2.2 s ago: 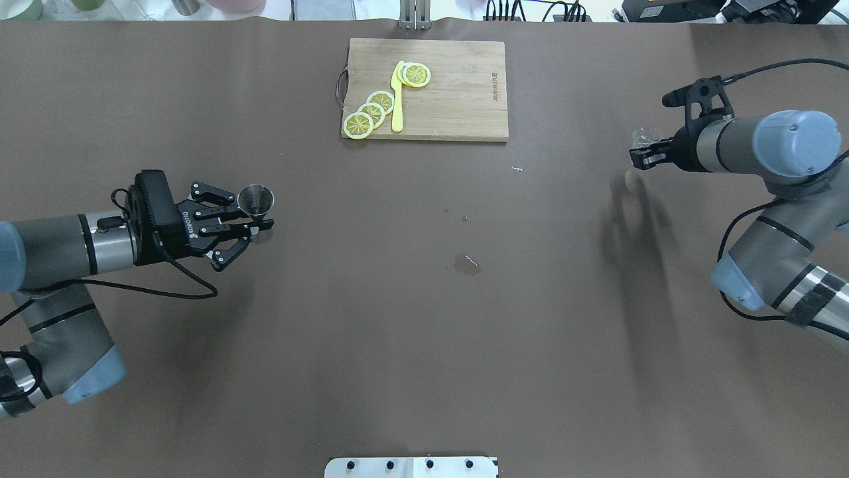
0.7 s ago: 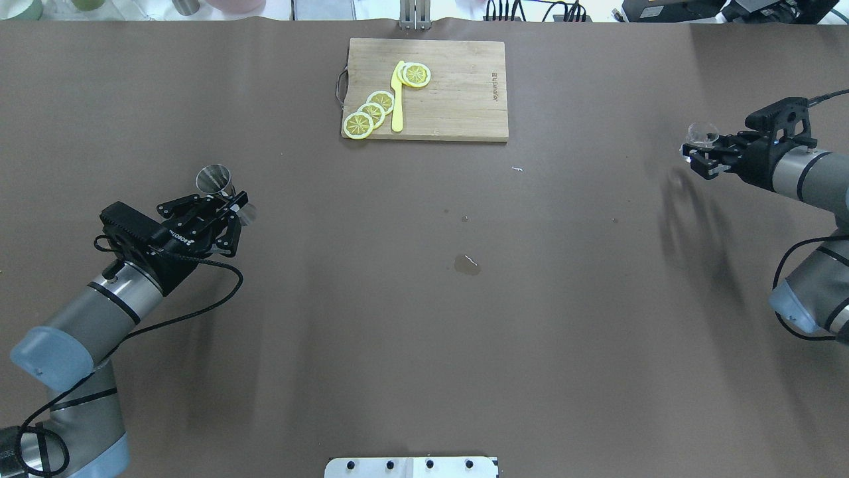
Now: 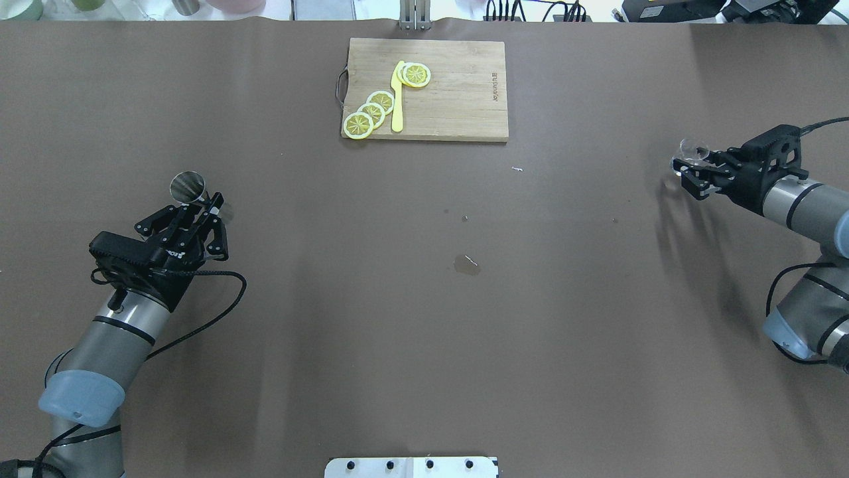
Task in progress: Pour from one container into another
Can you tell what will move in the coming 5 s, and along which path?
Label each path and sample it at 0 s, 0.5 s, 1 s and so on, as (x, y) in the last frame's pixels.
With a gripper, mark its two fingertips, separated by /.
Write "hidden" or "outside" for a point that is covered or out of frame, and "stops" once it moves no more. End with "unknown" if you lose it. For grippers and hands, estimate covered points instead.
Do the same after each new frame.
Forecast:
steel jigger: (203, 199) (193, 218) (193, 226) (195, 231) (198, 234) (200, 236) (202, 238) (204, 239) stops
small clear glass cup: (687, 159) (675, 164) (665, 168) (659, 173) (656, 176) stops
robot's left gripper: (208, 192)/(220, 195) (200, 212)/(212, 214) (199, 220)/(210, 222) (201, 226)/(212, 228) (203, 228)/(214, 231) (204, 230)/(214, 232) (205, 232)/(216, 234) (210, 233)/(220, 235) (210, 233)/(221, 235) (211, 233)/(222, 236) (201, 233)/(231, 239)
robot's right gripper: (677, 165)/(697, 154) (664, 170)/(684, 160) (654, 172)/(673, 162) (648, 176)/(667, 167) (646, 180)/(665, 171) (643, 184)/(667, 171) (644, 185)/(679, 166) (644, 182)/(680, 164) (636, 171)/(671, 154) (628, 166)/(662, 150) (635, 154)/(669, 141)

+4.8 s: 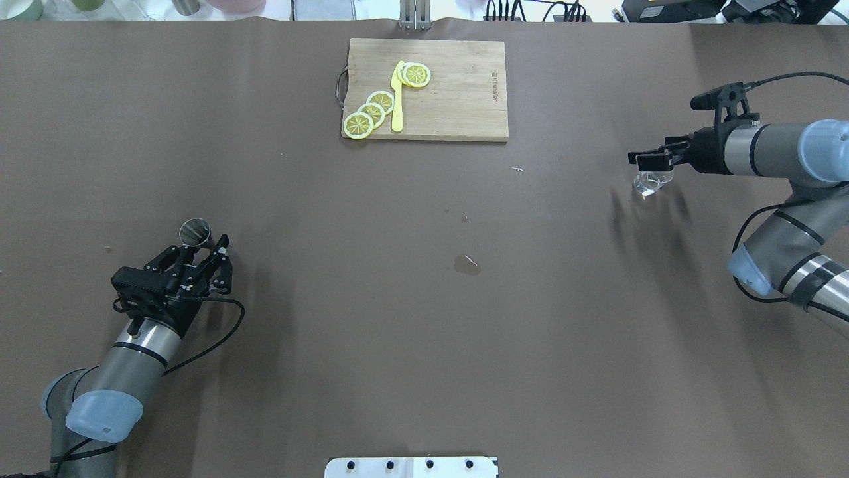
robot's left gripper: (207, 233)/(227, 237) (190, 235)/(237, 245) (185, 235)/(233, 245) (160, 254)/(209, 267) (138, 288)/(186, 306) (113, 289)/(160, 318) (117, 275)/(162, 316) (149, 242)/(198, 283) (203, 193)/(255, 235) (234, 132)/(288, 175) (251, 90)/(304, 134)
robot's right gripper: (632, 160)/(665, 145) (659, 139)/(695, 127) (743, 136)/(782, 133) (841, 174)/outside outside outside outside outside outside outside outside

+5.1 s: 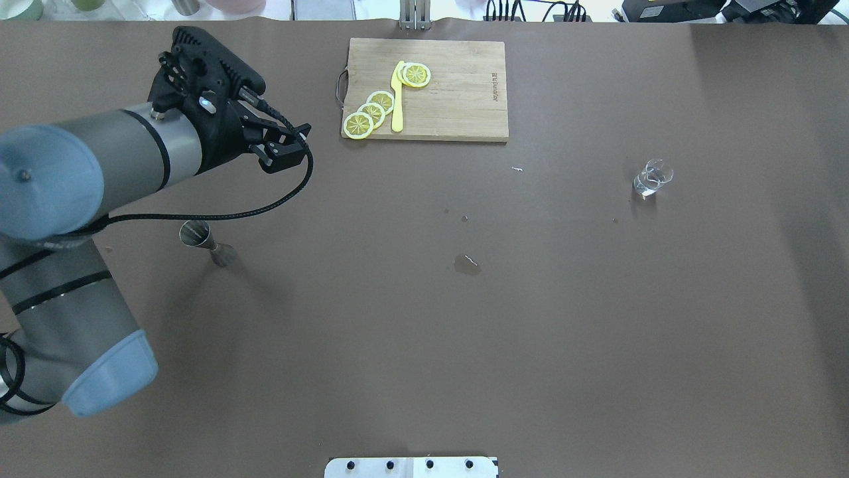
robot's left gripper: (252, 86)/(304, 129) (208, 70)/(258, 106) (106, 50)/(160, 72) outside/(42, 90) outside outside outside outside outside stops

